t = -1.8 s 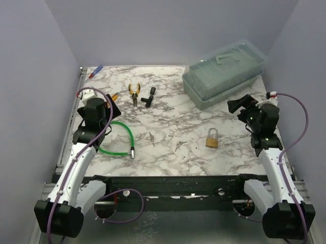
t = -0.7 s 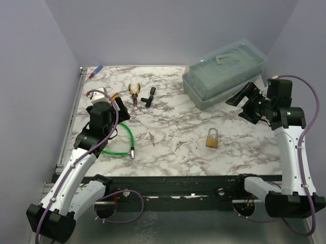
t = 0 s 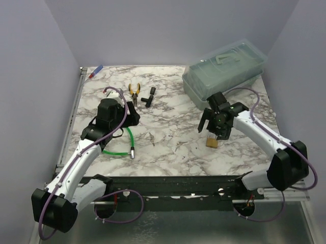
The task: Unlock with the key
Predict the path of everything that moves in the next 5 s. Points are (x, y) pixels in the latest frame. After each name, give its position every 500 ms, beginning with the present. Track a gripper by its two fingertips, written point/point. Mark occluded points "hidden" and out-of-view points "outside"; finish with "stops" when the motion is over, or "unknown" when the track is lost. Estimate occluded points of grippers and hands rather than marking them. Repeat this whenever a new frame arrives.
small silver keys: (152, 138) (152, 138) (152, 138) (152, 138) (152, 138) (153, 140) (155, 141) (156, 142) (157, 142) stops
robot's left gripper: (126, 117)/(139, 116) (132, 119)/(144, 119) (135, 120)/(145, 120) (148, 136)/(158, 135) (149, 137)/(156, 136) (150, 137)/(156, 136) (153, 136)/(155, 136) (159, 134)/(160, 134) (156, 137)/(160, 138) (159, 138)/(159, 138) (162, 135)/(162, 135)
robot's right gripper: (201, 131)/(218, 138) (203, 137)/(220, 143) (198, 135)/(215, 140) (195, 133)/(213, 137) (197, 136)/(214, 140) (197, 136)/(215, 140) (198, 136)/(216, 139) (196, 129)/(213, 133) (195, 131)/(211, 135) (195, 132)/(212, 136) (191, 130)/(207, 134)

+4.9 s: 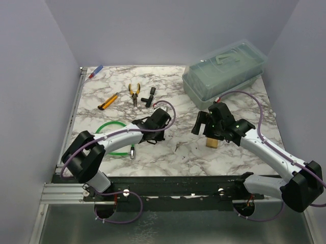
small silver keys: (157, 141) (164, 137) (171, 136) (177, 136) (179, 135) (179, 134) (176, 136) (166, 145) (161, 149) stops
robot's left gripper: (161, 137)/(161, 137) (165, 132)/(165, 132) (171, 132)/(171, 132) (180, 132)/(180, 132) (181, 131)/(181, 131) (181, 130)/(181, 130) (180, 129)/(180, 129) (159, 142)/(171, 142) (146, 144)/(163, 143) (120, 125)/(139, 122) (110, 125)/(129, 121)
robot's right gripper: (193, 131)/(209, 135) (182, 128)/(196, 132) (179, 130)/(192, 135) (176, 133)/(184, 140) (176, 132)/(181, 138) (177, 132)/(180, 137) (179, 134)/(179, 134) (189, 136)/(190, 136) (187, 132)/(193, 134) (161, 141)/(170, 136) (157, 147)/(164, 140)

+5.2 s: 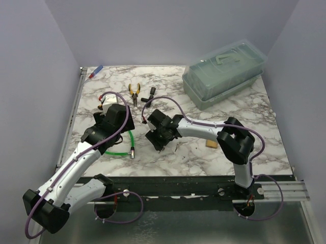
small silver keys: (161, 149) (161, 149) (161, 149) (162, 150) (163, 148) (160, 138) (159, 135) (159, 135) (160, 135) (158, 133) hidden
robot's left gripper: (109, 125)/(128, 121) (109, 125)/(128, 121) (109, 125)/(128, 121) (111, 124)/(129, 120) (117, 124)/(135, 121) (137, 128)/(149, 126) (149, 127)/(158, 125) (155, 127)/(159, 125) stops
robot's right gripper: (157, 149)/(163, 143) (159, 148)/(163, 144) (160, 148)/(162, 146) (161, 148)/(162, 146) (161, 145)/(163, 144) (159, 136)/(161, 135) (158, 131)/(160, 130) (158, 132)/(160, 131) (158, 132)/(160, 131) (155, 134)/(164, 126) (154, 135)/(160, 129)

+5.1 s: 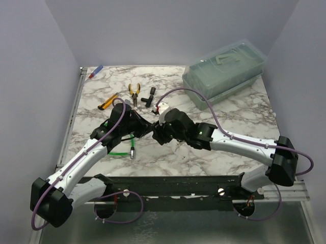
small silver keys: hidden hidden hidden (157, 142) (159, 143) (162, 145) (165, 146) (167, 147) (167, 149) (159, 147) (157, 145)
green cable lock: (114, 138) (114, 138) (114, 138) (114, 138) (114, 138) (114, 138) (114, 139) (115, 140) (124, 131) (134, 119) (138, 118)
robot's left gripper: (157, 127)/(157, 127) (156, 128)/(156, 128) (155, 128)/(155, 128) (151, 132)/(158, 124) (148, 129)/(155, 123) (130, 131)/(143, 125) (128, 148)/(139, 143) (135, 147)/(136, 146) (146, 134)/(147, 133) (152, 123)/(153, 122) (155, 120)/(156, 119)
robot's right gripper: (153, 136)/(159, 130) (153, 137)/(160, 131) (155, 134)/(157, 132) (156, 134)/(156, 134) (159, 140)/(159, 140) (160, 139)/(160, 139) (164, 146)/(164, 146) (166, 147)/(166, 147) (166, 146)/(166, 146) (156, 145)/(156, 145) (155, 144)/(155, 144)

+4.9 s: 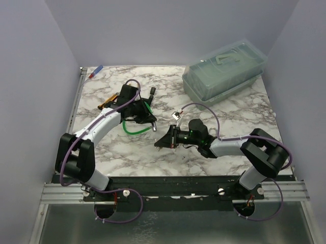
robot's right gripper: (155, 144)/(155, 144) (154, 140)/(154, 140) (155, 140)/(155, 140) (156, 139)/(156, 139) (156, 139)/(156, 139) (156, 140)/(156, 140) (156, 140)/(156, 140) (156, 140)/(156, 140) (156, 140)/(156, 140) stops

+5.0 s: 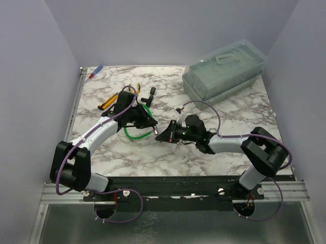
green cable lock: (139, 121) (139, 123) (136, 126) (136, 127) stops

